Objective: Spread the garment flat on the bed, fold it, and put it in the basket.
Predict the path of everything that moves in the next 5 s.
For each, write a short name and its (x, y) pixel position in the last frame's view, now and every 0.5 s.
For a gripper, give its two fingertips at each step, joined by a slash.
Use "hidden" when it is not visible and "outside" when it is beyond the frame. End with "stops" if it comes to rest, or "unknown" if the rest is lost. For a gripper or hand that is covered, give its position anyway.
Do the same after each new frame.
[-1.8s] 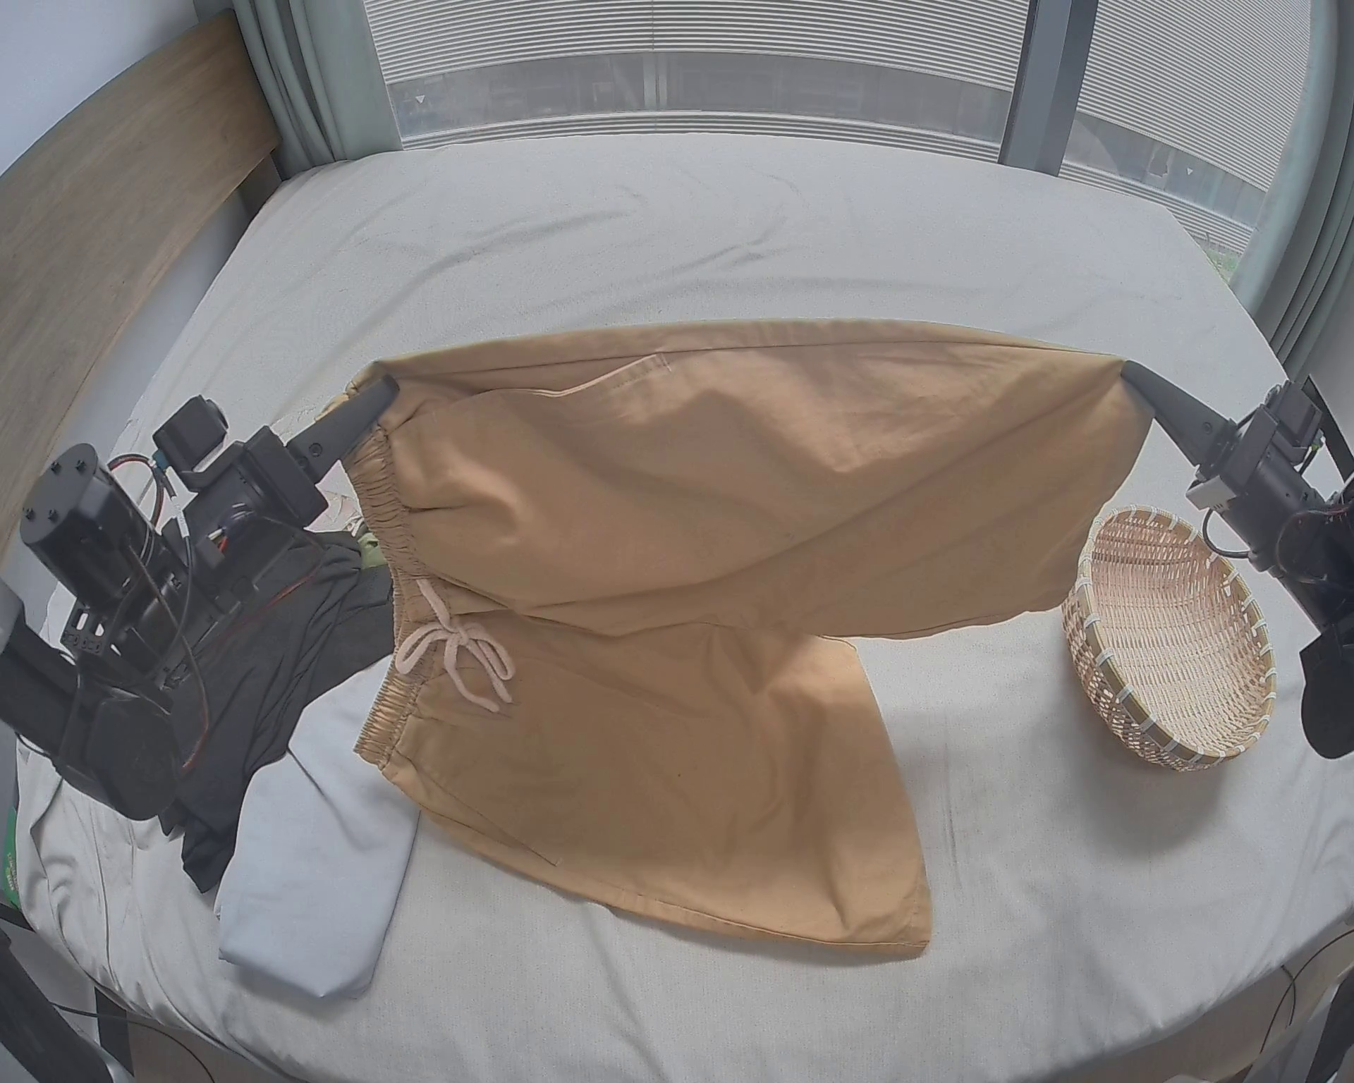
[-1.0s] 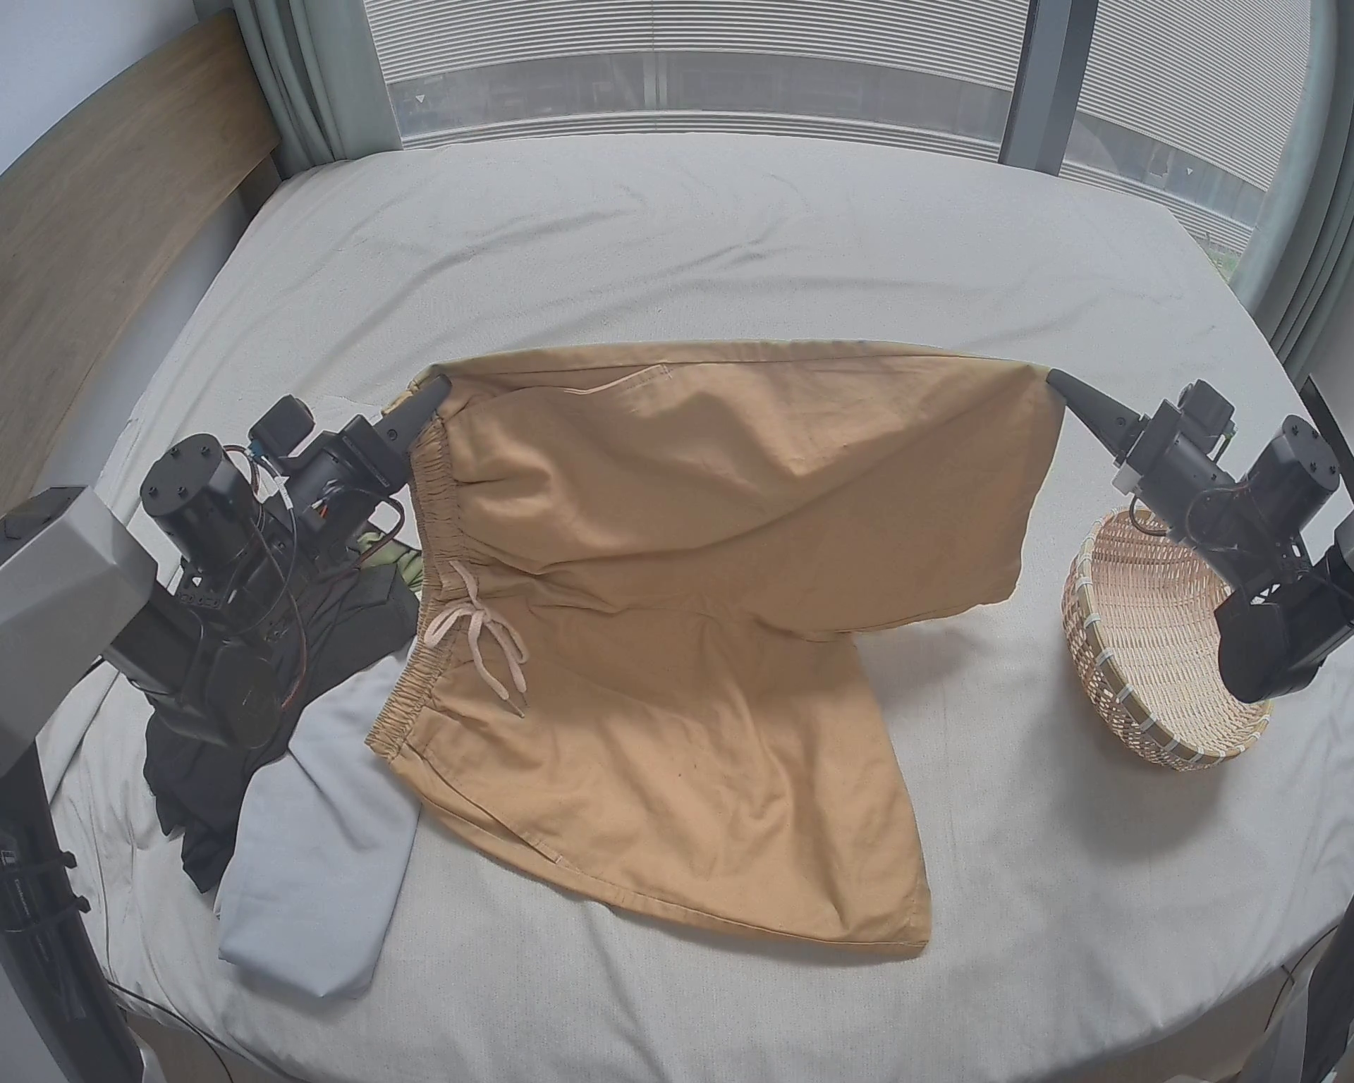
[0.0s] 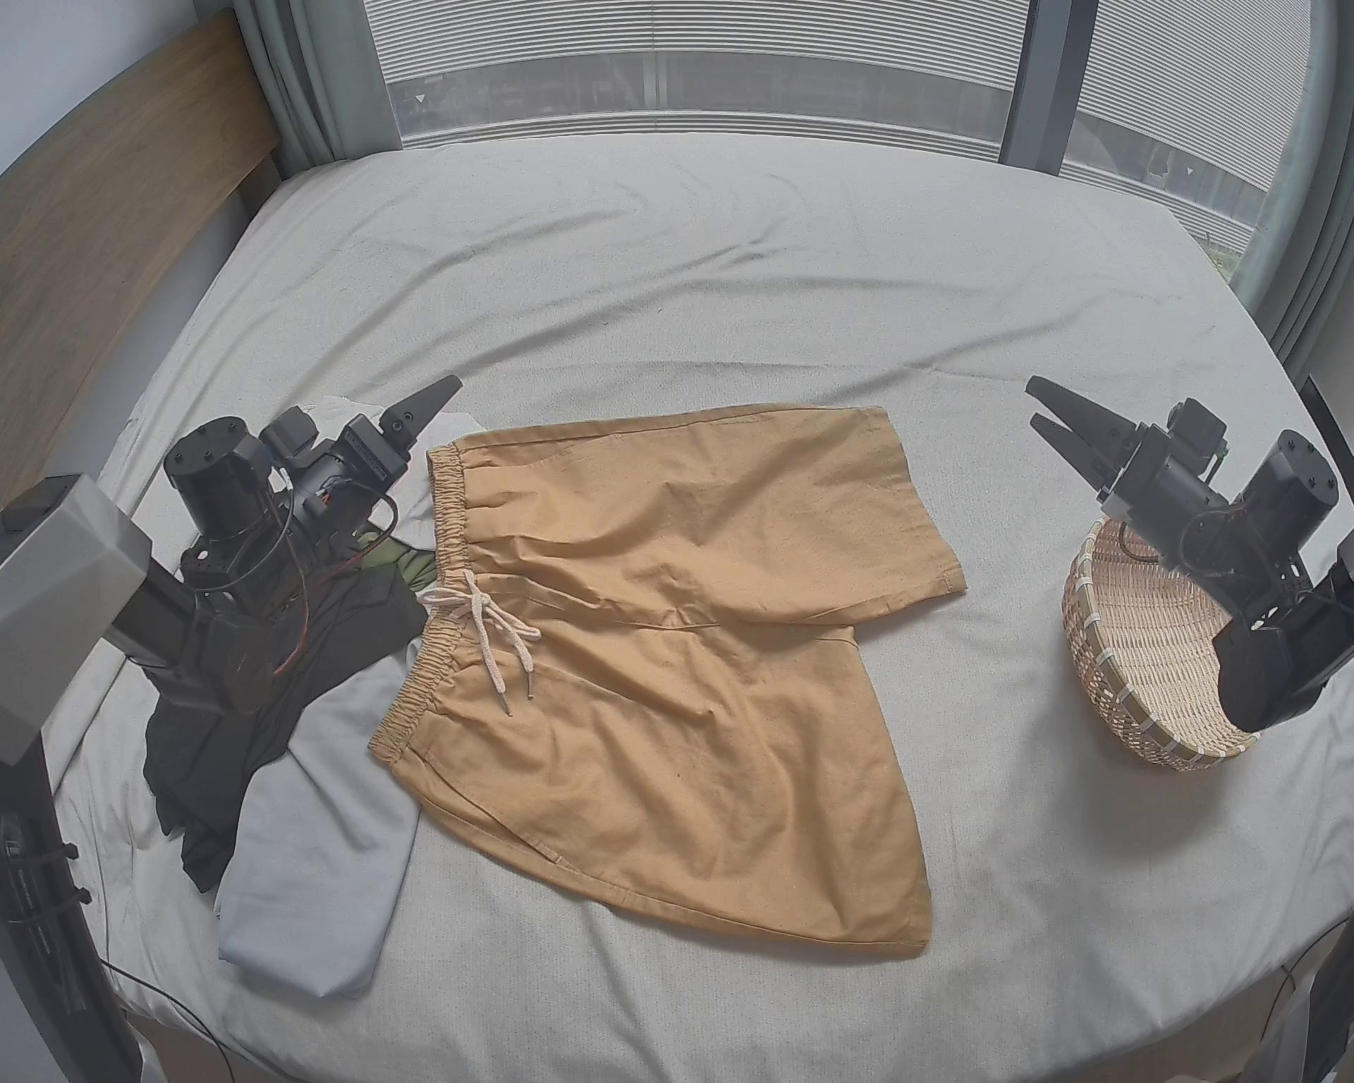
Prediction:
robot's left gripper: (408, 441)/(452, 390) (399, 569)/(438, 551) (393, 575)/(431, 562) (398, 582)/(437, 570) (402, 586)/(442, 574) (403, 585)/(443, 574) (404, 584)/(443, 573) (404, 585)/(444, 574) (405, 592)/(444, 580) (405, 599)/(449, 595) (406, 601)/(450, 596)
robot's right gripper: (1036, 386)/(1040, 419) (995, 561)/(1017, 566) (938, 688)/(974, 676) (896, 737)/(936, 725) (881, 781)/(925, 764) (872, 844)/(918, 822) (872, 802)/(895, 791) (874, 773)/(876, 771) (817, 801)/(819, 799) (770, 829)/(793, 808) (732, 828)/(780, 782)

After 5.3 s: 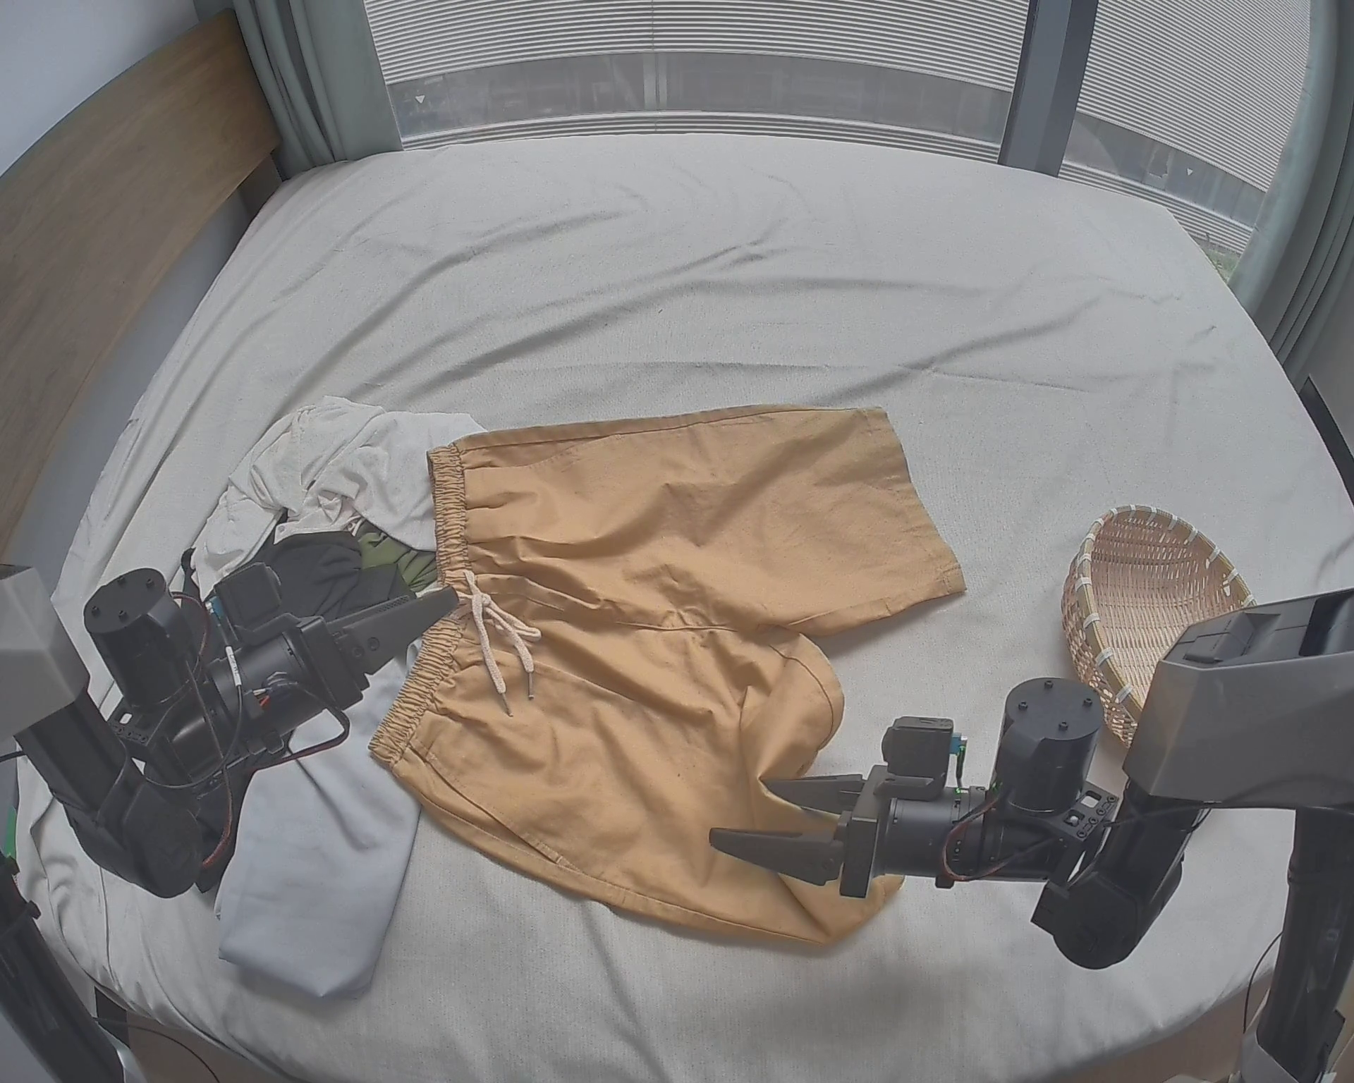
robot's right gripper: (709, 831)/(757, 782) (675, 873)/(724, 821) (677, 882)/(726, 834) (758, 791)/(813, 758) (807, 785)/(864, 747) (791, 773)/(848, 736) (763, 781)/(815, 744) (811, 777)/(814, 775) (895, 726)/(898, 725) (956, 677)/(958, 676) (954, 645)/(956, 644)

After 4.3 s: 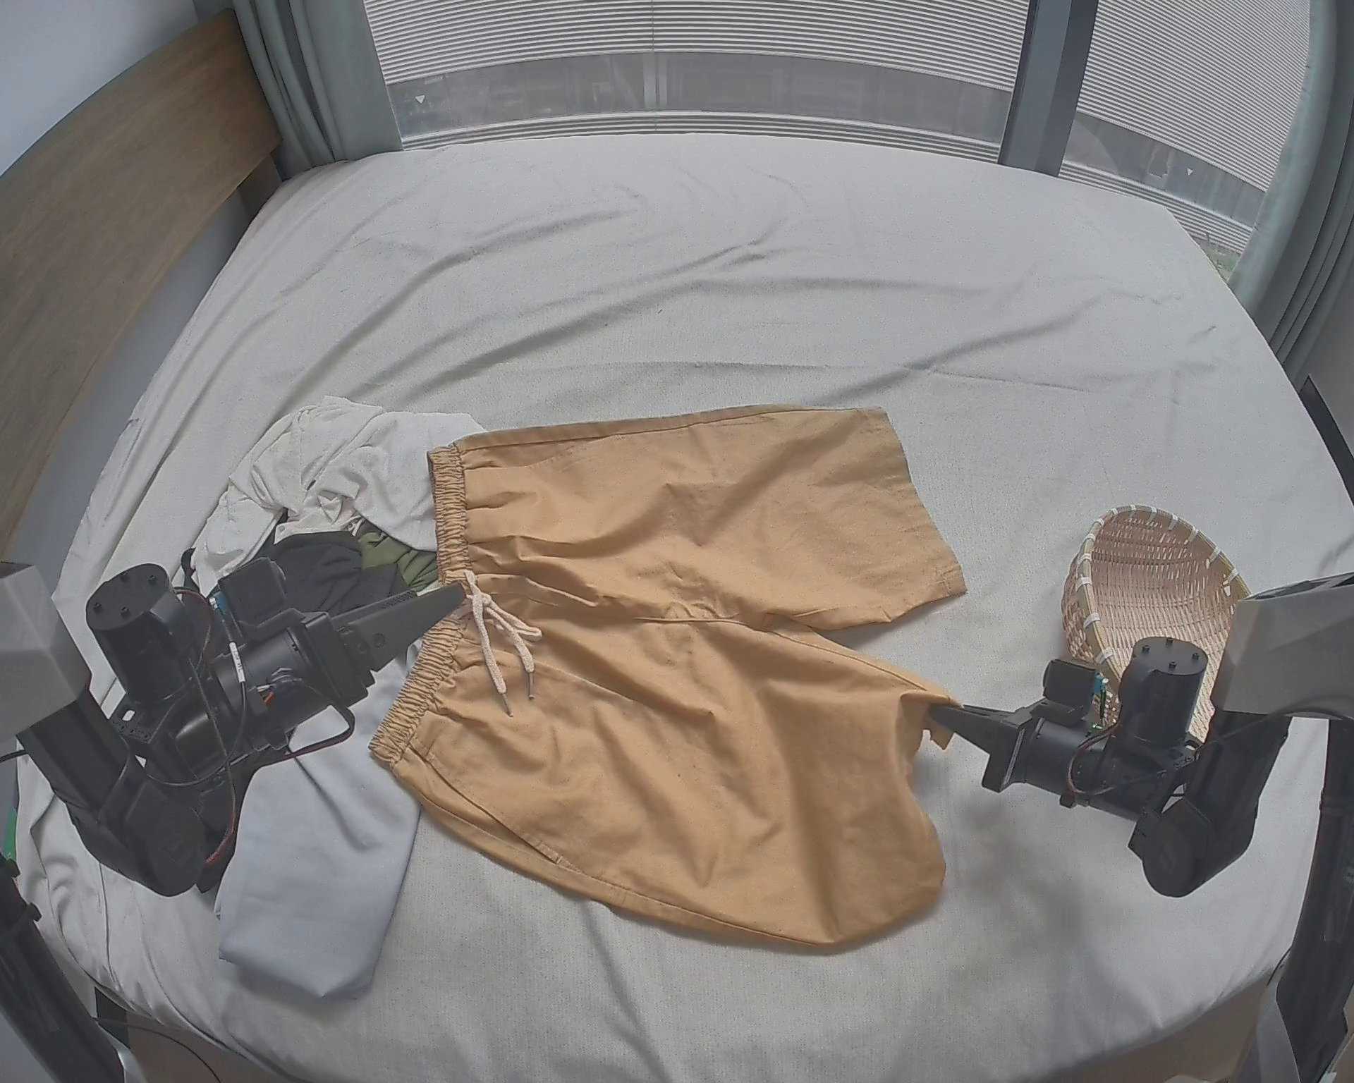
robot's right gripper: (942, 699)/(944, 698) (956, 658)/(958, 657) (949, 626)/(952, 625) (917, 594)/(975, 586) (902, 615)/(965, 604) (921, 755)/(985, 738) (886, 831)/(951, 814) (852, 855)/(917, 837) (875, 852)/(937, 834) (892, 850)/(955, 836) (886, 880)/(950, 869)

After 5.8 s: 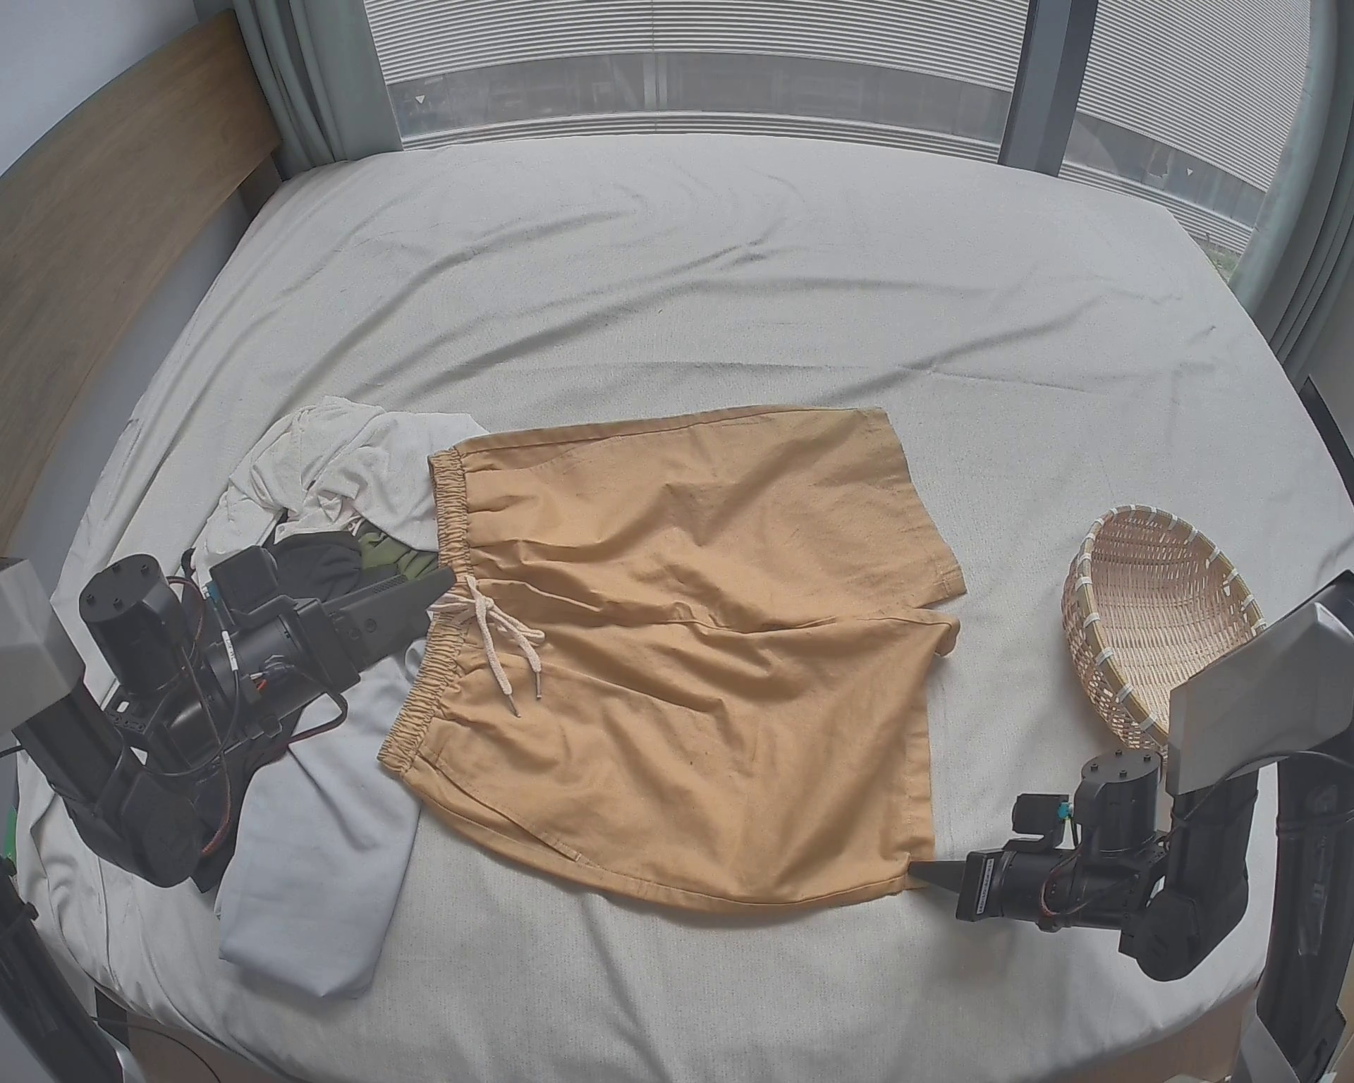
tan drawstring shorts: (688, 654) (695, 653) (703, 652) (704, 652) (704, 652) (704, 652) (706, 662) (707, 681) (709, 703) (707, 721) (703, 709)
robot's left gripper: (403, 579)/(447, 576) (406, 589)/(450, 585) (387, 682)/(431, 674) (391, 765)/(447, 765) (401, 779)/(458, 775) (432, 770)/(442, 769) (429, 798)/(433, 798) (402, 830)/(407, 830) (406, 874)/(411, 874) (410, 925)/(415, 927) (397, 850)/(401, 851)
robot's right gripper: (915, 863)/(919, 863) (972, 859)/(976, 858) (985, 850)/(988, 850) (981, 853)/(984, 853) (980, 853)/(984, 853) (981, 852)/(984, 852) (982, 854)/(985, 853) (987, 891)/(990, 890) (998, 916)/(1001, 915) (997, 932)/(1001, 931) (1012, 863)/(1015, 862)

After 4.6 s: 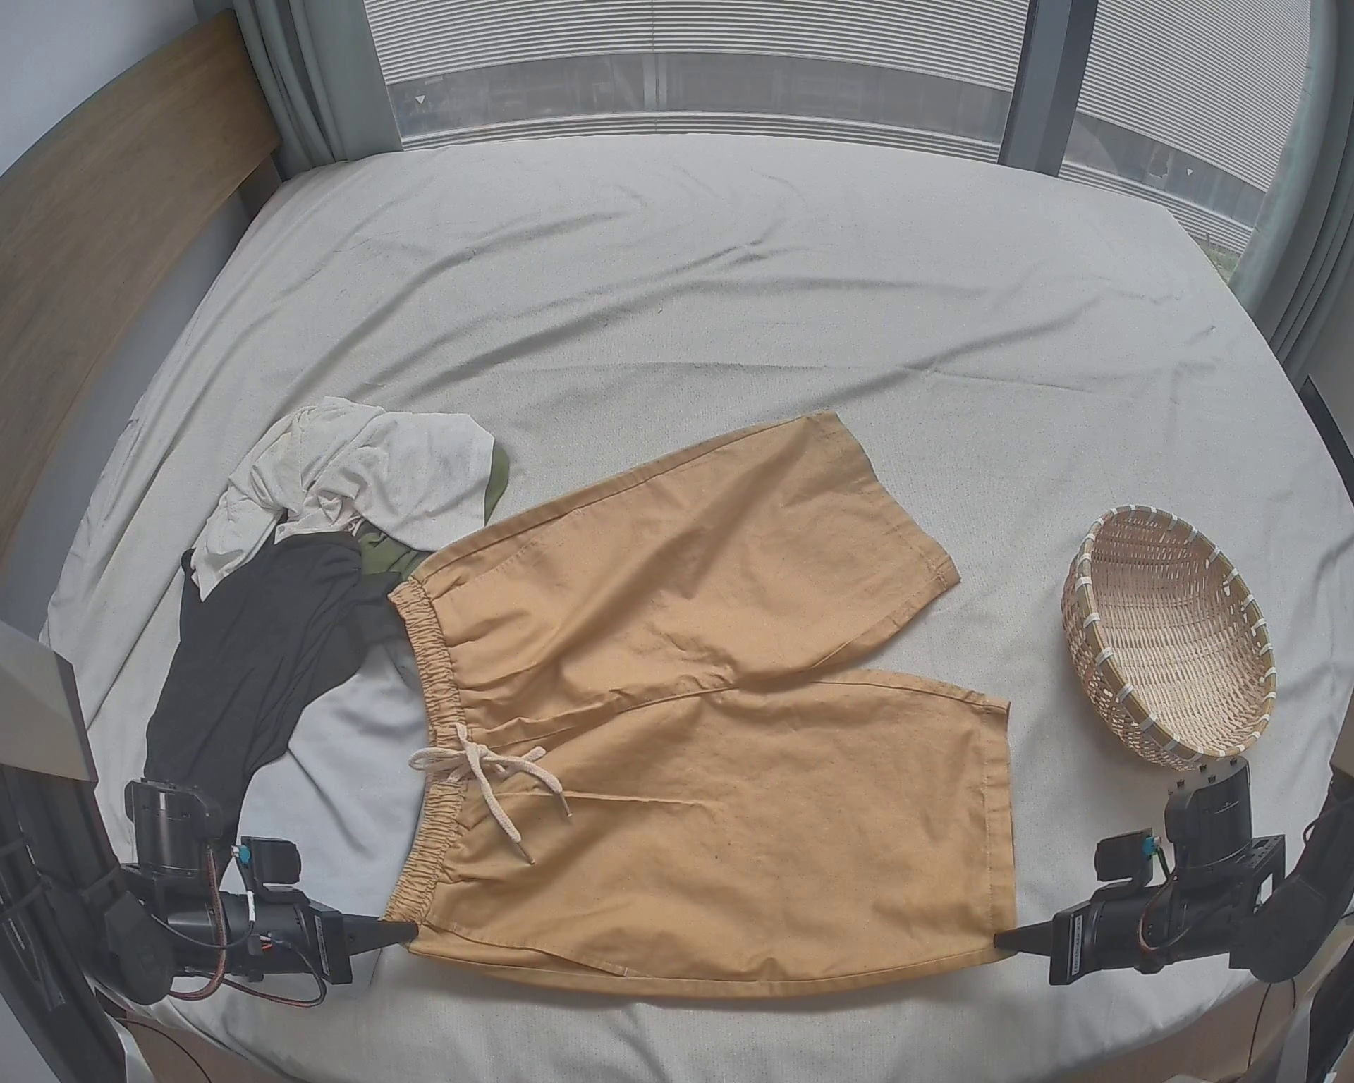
tan drawstring shorts: (707, 726) (702, 704) (700, 666) (700, 637) (707, 613) (708, 600) (707, 588) (700, 580) (692, 574) (688, 572) (675, 584)
robot's left gripper: (407, 928)/(412, 930) (396, 830)/(400, 831) (399, 720)/(402, 719) (405, 686)/(408, 686) (394, 650)/(397, 648) (395, 642)/(398, 640) (392, 628)/(395, 626) (388, 623)/(391, 621) (381, 600)/(384, 596) (382, 596)/(386, 593) (354, 581)/(390, 543)
robot's right gripper: (999, 934)/(1003, 932) (1014, 836)/(1018, 835) (1003, 715)/(1006, 715) (996, 620)/(999, 621) (990, 531)/(993, 532) (982, 451)/(986, 453) (963, 404)/(966, 406) (933, 380)/(937, 382) (919, 360)/(923, 362) (907, 361)/(910, 363) (872, 325)/(925, 352)

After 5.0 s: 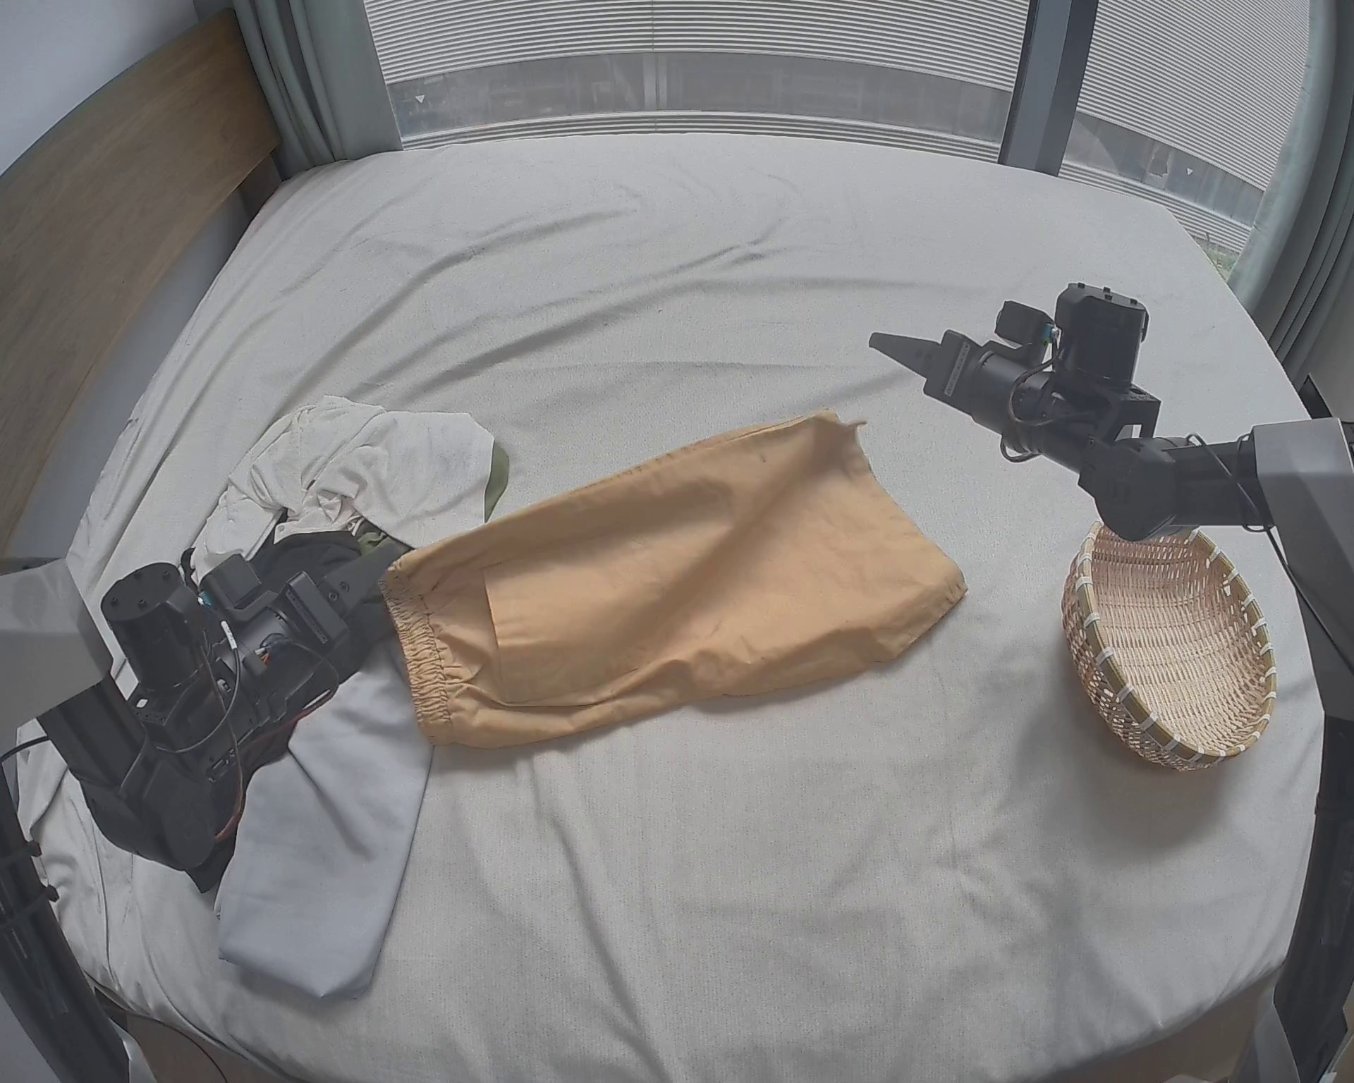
tan drawstring shorts: (675, 584) (673, 584) (673, 584) (673, 584) (673, 584) (673, 584) (673, 584) (673, 584) (673, 584) (678, 589) (700, 618)
robot's left gripper: (354, 581)/(390, 543) (343, 579)/(386, 531) (369, 598)/(413, 554) (390, 621)/(441, 587) stops
robot's right gripper: (872, 325)/(925, 352) (864, 323)/(931, 358) (836, 404)/(907, 436) (840, 486)/(913, 518) (854, 575)/(928, 608) (848, 611)/(920, 644) (831, 584)/(899, 620) (807, 561)/(873, 599) (833, 583)/(851, 593) (845, 593)/(848, 595) (878, 625)/(882, 627)

